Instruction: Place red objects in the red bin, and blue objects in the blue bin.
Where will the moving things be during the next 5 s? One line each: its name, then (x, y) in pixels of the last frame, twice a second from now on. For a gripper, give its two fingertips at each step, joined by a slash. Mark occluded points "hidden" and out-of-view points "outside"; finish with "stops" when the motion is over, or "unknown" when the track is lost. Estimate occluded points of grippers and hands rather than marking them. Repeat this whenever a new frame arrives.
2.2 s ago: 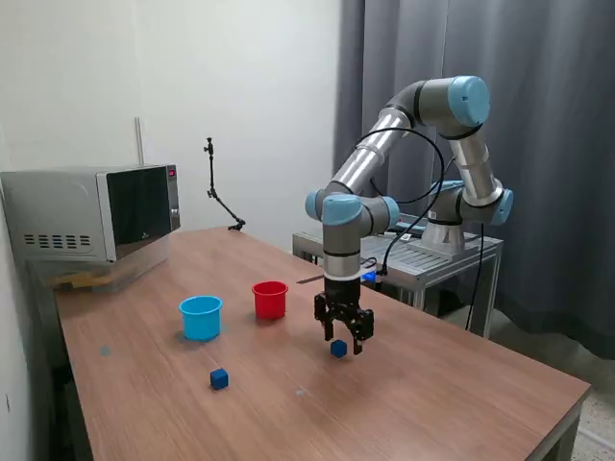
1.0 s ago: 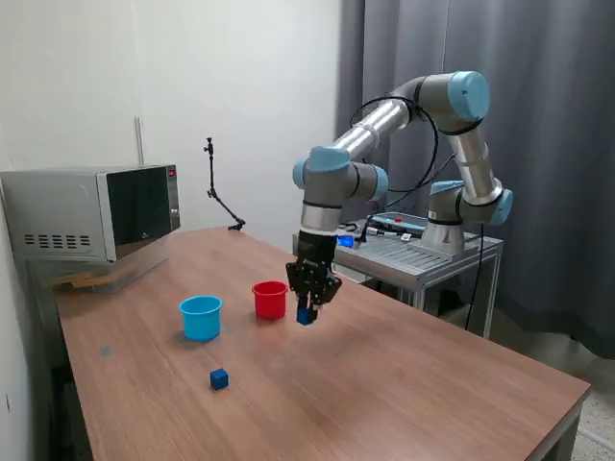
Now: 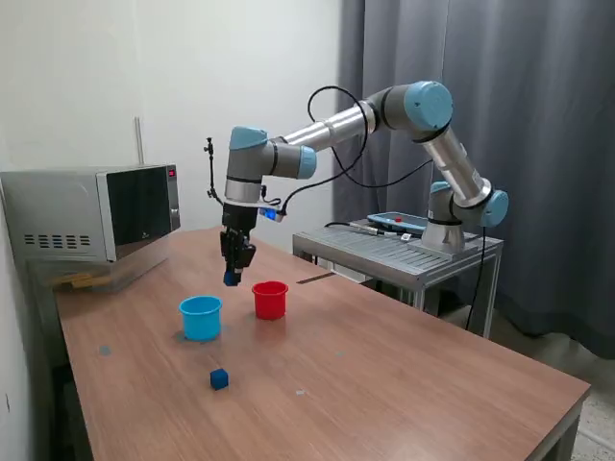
blue cube: (232, 278) (209, 279) (209, 287) (209, 294) hidden hidden hidden hidden hidden hidden hidden
gripper: (234, 280)/(234, 280) (210, 281)/(210, 281) (211, 292)/(211, 292) (211, 296)/(211, 296) (208, 290)/(215, 299) (211, 290)/(224, 304) (235, 321)/(260, 336) (228, 335)/(253, 350) (224, 354)/(250, 368) (217, 353)/(242, 367) (217, 362)/(242, 377)

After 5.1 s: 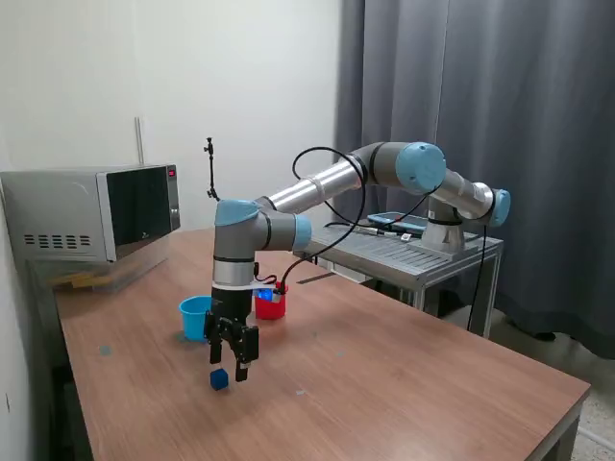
blue cube: (219, 378) (219, 378) (220, 380) (223, 382) (224, 383) (213, 355) (204, 322) (200, 296) (202, 285) (207, 285) (210, 283)
gripper: (218, 363)/(242, 379) (219, 367)/(244, 383) (216, 365)/(241, 381) (228, 379)/(228, 379) (229, 380)/(229, 380) (215, 347)/(215, 347) (202, 312)/(202, 312) (202, 292)/(202, 292) (205, 278)/(205, 278) (212, 284)/(212, 284) (211, 282)/(211, 282)

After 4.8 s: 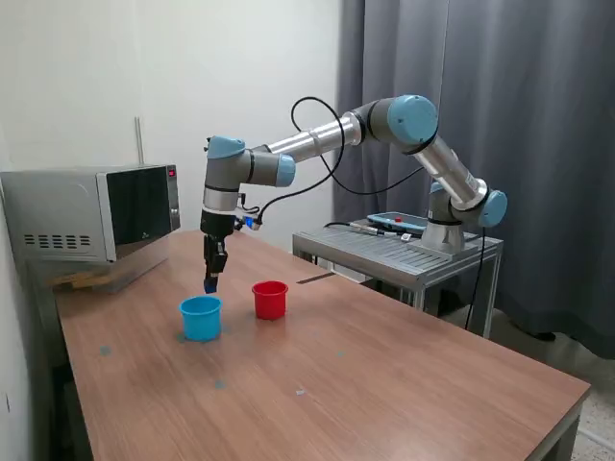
gripper: (211, 283)/(211, 283) (210, 280)/(210, 280) (210, 277)/(210, 277) (210, 273)/(216, 282) (220, 268)/(230, 283) (281, 221)/(300, 230) (337, 201)/(366, 202) (350, 187)/(380, 187) (346, 175)/(373, 178) (345, 170)/(371, 173) (341, 168)/(366, 171)

